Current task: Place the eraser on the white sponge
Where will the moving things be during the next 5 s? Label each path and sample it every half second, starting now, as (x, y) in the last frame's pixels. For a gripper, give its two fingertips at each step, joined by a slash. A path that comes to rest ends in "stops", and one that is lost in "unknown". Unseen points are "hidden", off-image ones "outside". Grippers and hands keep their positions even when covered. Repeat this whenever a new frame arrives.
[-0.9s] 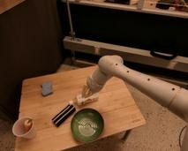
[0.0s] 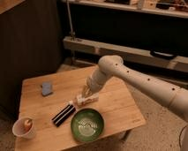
robot's right gripper: (84, 96)/(83, 94) (84, 96)/(83, 94) (84, 96)/(83, 94) (84, 96)/(83, 94) (76, 95)/(70, 90) (69, 100)/(50, 92) (73, 108)/(54, 99) (71, 115)/(52, 106) (69, 118)/(51, 108) (66, 117)/(54, 109) (66, 116)/(55, 109)

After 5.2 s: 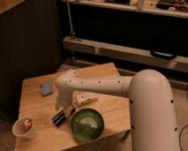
black eraser with white stripes: (64, 115) (64, 115) (64, 115) (63, 115) (62, 109) (60, 99) (53, 89) (47, 84) (45, 82) (45, 84) (43, 86)
white plastic bottle: (86, 99) (86, 99) (85, 99) (85, 98) (84, 97) (87, 95) (86, 98) (86, 98) (86, 98) hidden (86, 98)
robot's right gripper: (68, 117)/(54, 108) (70, 118)/(55, 108) (69, 118)/(56, 110) (62, 114)/(59, 112) (61, 106)/(60, 105) (58, 95)/(57, 95) (51, 87)/(50, 87) (43, 82)/(42, 81) (43, 81)/(42, 80) (42, 83)/(41, 83) (45, 88)/(38, 84)

